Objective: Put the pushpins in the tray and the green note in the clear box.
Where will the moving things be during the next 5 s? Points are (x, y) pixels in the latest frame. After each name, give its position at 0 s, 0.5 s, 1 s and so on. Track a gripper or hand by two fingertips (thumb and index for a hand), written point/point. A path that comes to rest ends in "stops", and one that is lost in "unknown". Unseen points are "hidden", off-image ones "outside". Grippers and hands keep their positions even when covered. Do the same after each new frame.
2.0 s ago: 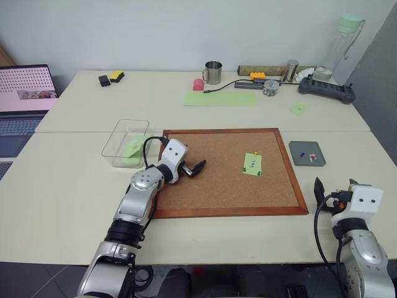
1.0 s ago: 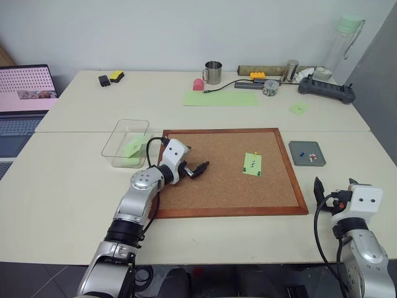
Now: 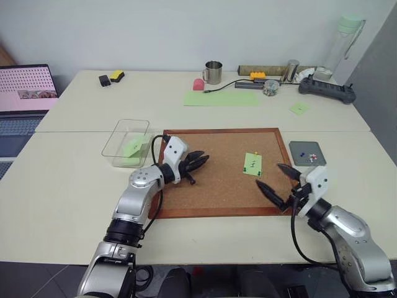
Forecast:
yellow pushpin: (256, 153) (256, 153) (256, 153) (256, 153) (256, 153) hidden hidden hidden (309, 153) hidden (306, 149)
left gripper: (209, 156)/(205, 152) (215, 163)/(213, 161) (215, 167)/(213, 165) stops
right gripper: (256, 180)/(277, 164) (246, 177)/(265, 161) (243, 170)/(263, 156) (243, 157)/(263, 148) (247, 151)/(258, 146) (251, 151)/(253, 150) (253, 145)/(255, 143) (278, 137)/(281, 135) (304, 142)/(307, 140) (289, 148)/(301, 144) (246, 177)/(256, 166)

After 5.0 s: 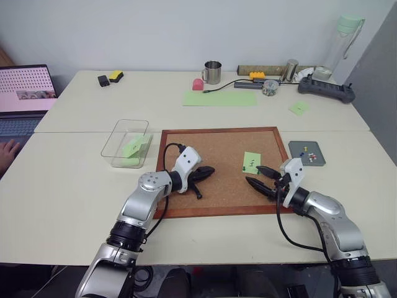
green paper note: (252, 163) (252, 163) (252, 163) (252, 163) (252, 163) (252, 163) (252, 163) (252, 163) (252, 163) (253, 157) (255, 143)
green pushpin: (258, 172) (258, 172) hidden hidden hidden hidden (313, 148) stops
right gripper: (246, 177)/(256, 166) (247, 172)/(256, 165) (252, 169)/(254, 166) (266, 153)/(269, 151) (289, 137)/(292, 135) (303, 139)/(310, 137) (288, 143)/(307, 139) (245, 164)/(260, 151) (235, 171)/(246, 160) (237, 163)/(243, 158) (241, 150)/(244, 147)
human hand: (0, 148)/(4, 143) (0, 149)/(3, 143) (0, 148)/(6, 143) (0, 147)/(7, 140) (0, 146)/(6, 139) (0, 145)/(5, 138) (4, 139)/(8, 131) (19, 127)/(30, 119) (12, 133)/(22, 125) (0, 147)/(7, 141) (0, 148)/(7, 143)

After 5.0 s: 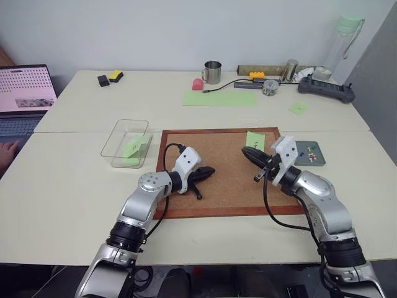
green paper note: (255, 143) (261, 147) (249, 150) (236, 150) (231, 148) (231, 148) (227, 149) (229, 149) (244, 151) (251, 156) (251, 156)
green pushpin: hidden hidden (243, 165) (230, 167) (226, 166) (226, 166) (228, 163) (231, 158) hidden hidden (304, 155)
left gripper: (215, 170)/(214, 168) (229, 162)/(221, 158) (234, 150)/(232, 148) (236, 151)/(234, 150) (236, 148)/(233, 148) (234, 149)/(232, 148) (229, 149)/(228, 148) (231, 149)/(230, 148) (246, 153)/(245, 151) (252, 158)/(252, 156) (252, 158)/(251, 156)
right gripper: (241, 150)/(244, 147) (247, 156)/(249, 155) (237, 165)/(239, 162) (225, 168)/(226, 165) (221, 167)/(222, 165) (221, 167)/(222, 165) (223, 164)/(224, 161) (255, 147)/(257, 144) (301, 132)/(303, 131) (306, 143)/(308, 142) (308, 137)/(340, 133)
human hand: (0, 148)/(7, 143) (0, 143)/(3, 136) (0, 143)/(2, 137) (0, 143)/(2, 137) (0, 142)/(3, 135) (0, 140)/(5, 134) (0, 143)/(6, 138) (0, 144)/(5, 139) (0, 143)/(3, 137) outside outside

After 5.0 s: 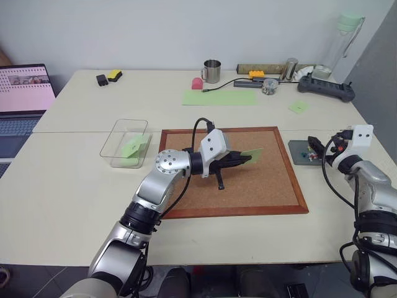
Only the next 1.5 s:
green paper note: (251, 156) (203, 127) (133, 120) (126, 138)
left gripper: (252, 158)/(251, 156) (205, 127)/(204, 125) (135, 121)/(133, 120) (132, 122)/(109, 122)
right gripper: (308, 137)/(340, 133) (271, 142)/(290, 126) (251, 142)/(267, 122) (249, 143)/(266, 122)

